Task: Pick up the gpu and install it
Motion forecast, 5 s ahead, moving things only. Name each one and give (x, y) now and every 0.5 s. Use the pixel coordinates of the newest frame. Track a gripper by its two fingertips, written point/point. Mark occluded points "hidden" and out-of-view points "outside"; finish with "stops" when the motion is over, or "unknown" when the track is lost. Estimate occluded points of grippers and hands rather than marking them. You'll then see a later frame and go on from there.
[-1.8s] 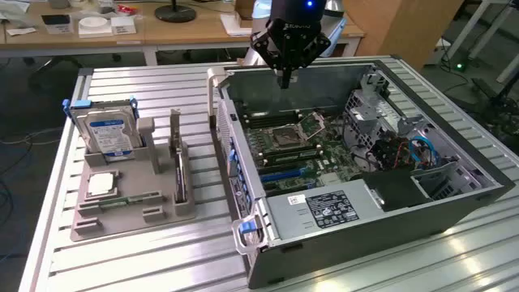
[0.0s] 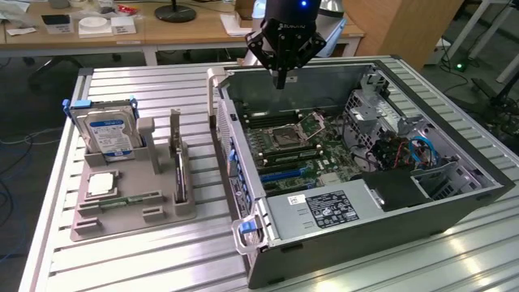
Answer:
gripper: (278, 86)/(278, 86) (276, 86)/(276, 86) (274, 86)/(274, 86) (272, 87)/(271, 87) (269, 87)/(269, 87) (266, 87)/(266, 87) (263, 87)/(263, 87) (260, 88)/(260, 88) (257, 88)/(257, 88) (254, 88)/(254, 88) (252, 88)/(251, 88)

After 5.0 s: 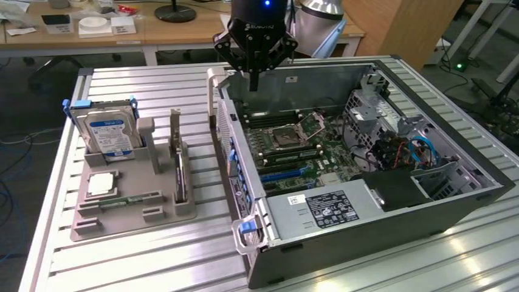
gripper: (252, 88)/(251, 88) (249, 89)/(248, 89) (246, 89)/(246, 89) (244, 89)/(243, 89) (241, 89)/(241, 89) (239, 90)/(238, 90) (236, 90)/(236, 90) (233, 90)/(233, 90) (230, 90)/(230, 90) (227, 91)/(227, 91) (224, 91)/(224, 91)

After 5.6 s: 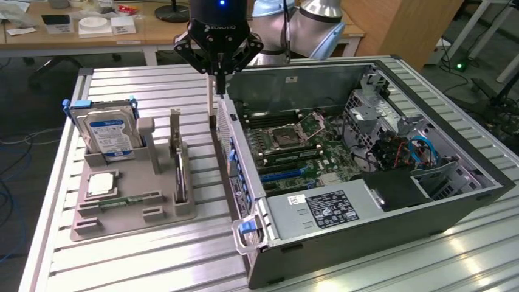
gripper: (220, 91)/(220, 91) (217, 92)/(217, 92) (214, 92)/(214, 92) (211, 92)/(211, 92) (208, 92)/(208, 92) (205, 93)/(205, 93) (202, 93)/(201, 93) (197, 94)/(197, 94) (193, 94)/(192, 94) (188, 94)/(188, 94) (184, 95)/(183, 95)

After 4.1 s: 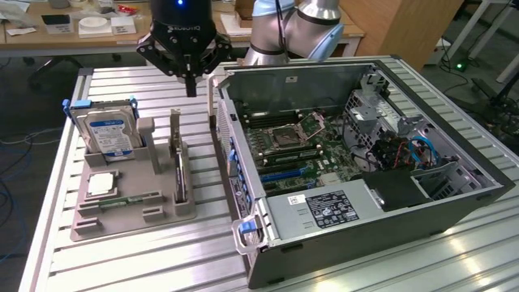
gripper: (192, 94)/(191, 94) (187, 94)/(187, 94) (183, 95)/(182, 95) (177, 95)/(177, 95) (172, 96)/(171, 96) (167, 96)/(167, 96) (167, 96)/(167, 96) (167, 96)/(167, 96) (167, 96)/(166, 96) (174, 96)/(160, 96) (179, 95)/(154, 96)

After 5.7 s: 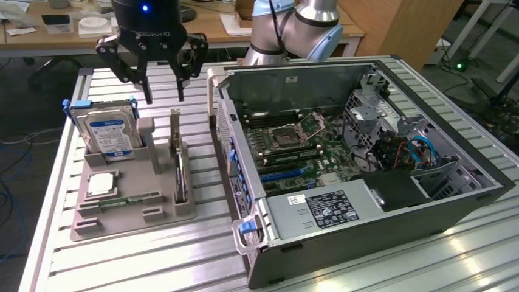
gripper: (180, 99)/(151, 101) (181, 105)/(152, 107) (181, 108)/(153, 111) (184, 111)/(151, 113) (184, 114)/(152, 117) (185, 118)/(152, 121) (185, 122)/(153, 125) (186, 127)/(154, 130) (186, 130)/(155, 134) (187, 134)/(156, 137) (187, 136)/(156, 140)

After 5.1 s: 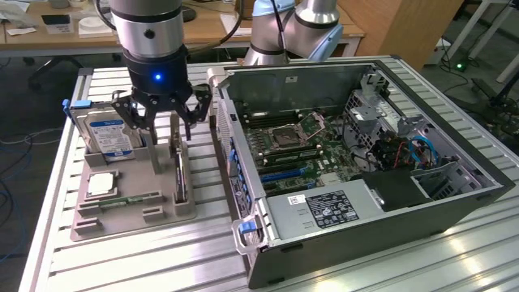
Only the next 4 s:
gripper: (187, 137)/(156, 140) (188, 140)/(158, 144) (188, 144)/(159, 147) (189, 147)/(160, 150) (190, 150)/(161, 153) (190, 153)/(162, 156) (191, 156)/(162, 159) (191, 159)/(163, 163) (191, 161)/(164, 165)

